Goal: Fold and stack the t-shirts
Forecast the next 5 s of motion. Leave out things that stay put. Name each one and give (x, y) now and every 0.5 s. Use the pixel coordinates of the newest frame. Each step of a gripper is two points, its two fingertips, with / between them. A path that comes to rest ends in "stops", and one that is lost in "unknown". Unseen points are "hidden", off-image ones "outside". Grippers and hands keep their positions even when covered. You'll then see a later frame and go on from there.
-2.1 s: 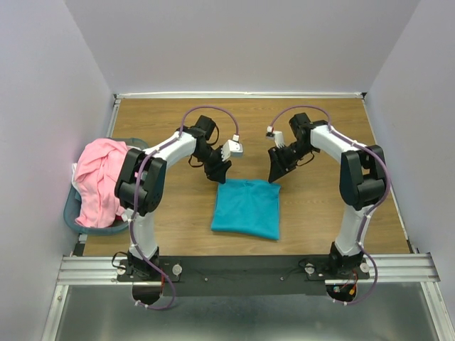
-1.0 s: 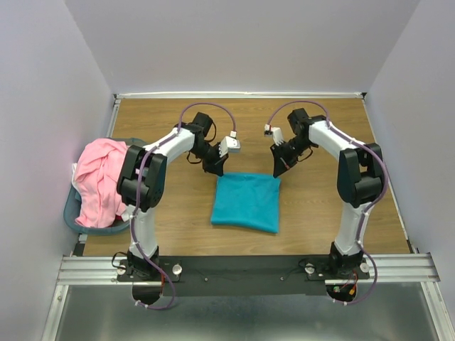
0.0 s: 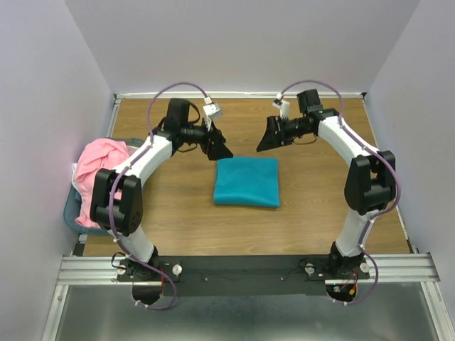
folded teal t-shirt: (247, 182) (246, 181) (242, 180) (241, 179) (240, 178) (240, 178) (239, 178) (241, 177) (244, 175) (232, 164) (210, 141)
robot's left gripper: (227, 141)/(234, 154) (229, 174)/(237, 175) (236, 177)/(241, 184) (230, 200)/(236, 199) (224, 196)/(230, 197) (219, 197)/(225, 197) (226, 181)/(231, 183) (231, 177)/(237, 176) (220, 130)/(237, 139) (237, 161)/(254, 173) (225, 152)/(243, 161)
robot's right gripper: (257, 150)/(267, 149) (252, 173)/(261, 180) (248, 166)/(256, 173) (242, 192)/(252, 204) (247, 192)/(257, 202) (247, 197)/(257, 206) (242, 166)/(250, 173) (243, 172)/(251, 183) (254, 156)/(264, 164) (287, 141)/(302, 146) (288, 149)/(303, 154)

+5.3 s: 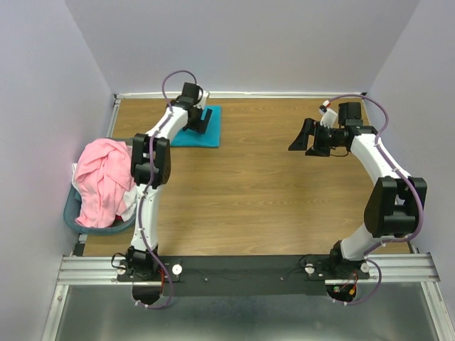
folded teal t-shirt: (195, 126) (165, 119) (151, 117) (155, 118) (157, 117) (157, 117) (155, 120) (154, 122) (154, 122) (154, 122) (147, 119)
robot's left gripper: (183, 126)/(201, 132) (152, 117)/(170, 124) (131, 118)/(148, 124) (146, 120)/(163, 124) (148, 103)/(164, 110) (143, 114)/(144, 114) (138, 125)/(138, 125) (137, 130)/(137, 130) (145, 102)/(157, 104) (149, 119)/(163, 126) (140, 118)/(155, 124)
robot's right gripper: (290, 148)/(305, 153) (291, 149)/(306, 153) (291, 150)/(306, 154) (291, 150)/(306, 155) (290, 152)/(306, 157) (290, 155)/(305, 160) stops

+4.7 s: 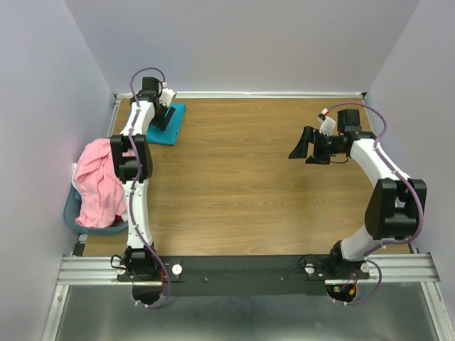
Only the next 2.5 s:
folded teal t-shirt: (154, 122) (145, 119) (144, 118) (149, 117) stops
robot's left gripper: (147, 122)/(161, 129) (136, 119)/(150, 124) (140, 119)/(152, 124) (146, 116)/(159, 121) (131, 68)/(151, 79) (188, 86)/(207, 102)
robot's right gripper: (290, 157)/(305, 162) (290, 157)/(305, 162) (290, 157)/(305, 162) (290, 158)/(305, 164) (290, 158)/(304, 163) (296, 149)/(313, 151)

